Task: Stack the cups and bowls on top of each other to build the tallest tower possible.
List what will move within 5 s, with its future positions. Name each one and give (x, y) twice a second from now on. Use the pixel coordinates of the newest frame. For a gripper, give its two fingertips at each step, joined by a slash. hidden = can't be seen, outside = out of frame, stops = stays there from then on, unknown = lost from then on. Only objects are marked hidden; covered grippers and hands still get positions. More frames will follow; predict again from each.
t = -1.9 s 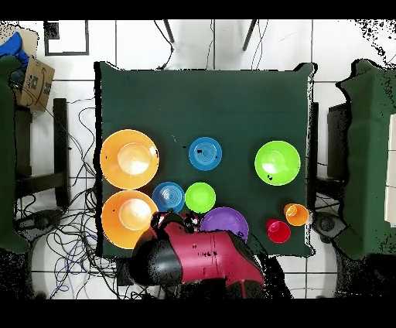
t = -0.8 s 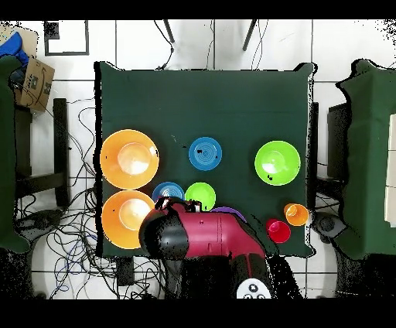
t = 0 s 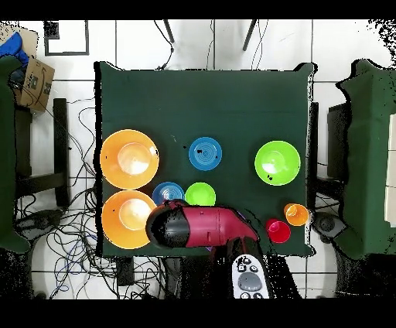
gripper: (181, 205)/(193, 207) (184, 209)/(196, 211) (183, 210)/(195, 212) (181, 210)/(193, 213) (179, 210)/(191, 213) (180, 209)/(191, 212) (182, 209)/(194, 212) (183, 218)/(194, 221) stops

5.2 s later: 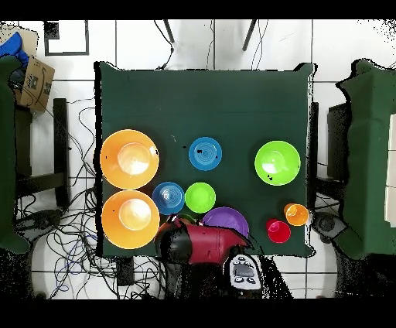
gripper: (184, 216)/(196, 219) (181, 221)/(192, 223) (177, 230)/(189, 233) (175, 244)/(186, 246) (173, 249)/(185, 252) (172, 244)/(183, 247) (172, 243)/(182, 247) (171, 242)/(182, 246) (172, 245)/(183, 249) (173, 237)/(184, 242) (172, 230)/(183, 234)

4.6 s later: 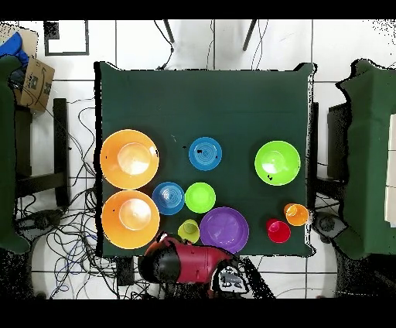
yellow-green cup: (189, 231) (189, 231) (189, 231) (191, 236) (192, 240) (193, 241) (194, 241) (194, 245) (194, 244) (194, 243) (194, 235)
gripper: (173, 235)/(184, 239) (172, 229)/(183, 233) (174, 233)/(185, 237) (181, 243)/(192, 247) (184, 250)/(194, 254) (183, 249)/(194, 253) (182, 246)/(193, 250) (181, 249)/(192, 253) (180, 248)/(191, 252) (183, 243)/(183, 243) (183, 236)/(183, 236)

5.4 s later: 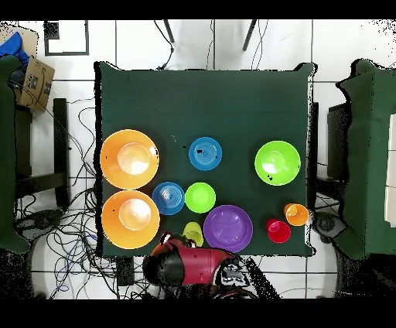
yellow-green cup: (193, 235) (192, 243) hidden hidden hidden hidden (201, 165) (198, 168) (196, 166) (196, 156) (198, 146)
small green bowl: (200, 197) (200, 197) (200, 197) (200, 194) (199, 185) (204, 186) (211, 188) (215, 191) stops
small blue bowl: (205, 153) (205, 153) (205, 153) (206, 151) (206, 142) (207, 139) (207, 138) (207, 138) hidden (206, 139) (205, 139)
gripper: (182, 235)/(182, 235) (181, 243)/(181, 243) (183, 226)/(183, 226) (189, 184)/(189, 184) (191, 164)/(191, 164) (192, 156)/(192, 156) (192, 159)/(192, 159) (189, 164)/(189, 164) (187, 161)/(187, 161) (187, 150)/(187, 150) (189, 138)/(189, 138)

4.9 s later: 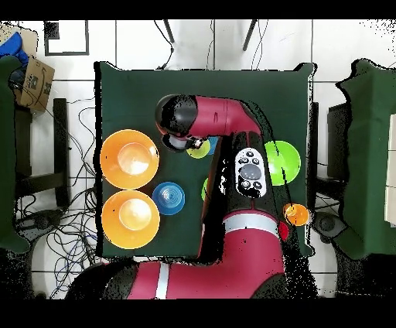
yellow-green cup: (198, 147) (199, 142) (199, 142) (202, 140) (204, 141) (204, 141) (204, 141) (205, 141) (204, 141) (204, 140) hidden
gripper: (189, 140)/(189, 140) (190, 135)/(190, 135) (190, 137)/(190, 137) (193, 134)/(193, 134) (195, 134)/(195, 134) (191, 133)/(200, 137) (190, 134)/(201, 138) (190, 136)/(201, 141) (195, 128)/(207, 133) (198, 129)/(210, 135) (197, 156)/(209, 163)

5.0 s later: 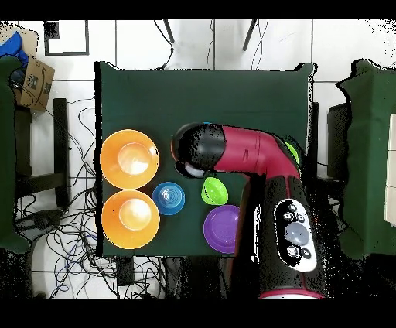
gripper: (197, 152)/(210, 158) (190, 174)/(202, 180) (182, 183)/(194, 187) (173, 186)/(185, 188) (176, 186)/(188, 188) (178, 185)/(190, 187) (173, 181)/(186, 182) (171, 178)/(184, 178) (181, 178)/(194, 178) (197, 176)/(209, 176) (204, 180)/(216, 179)

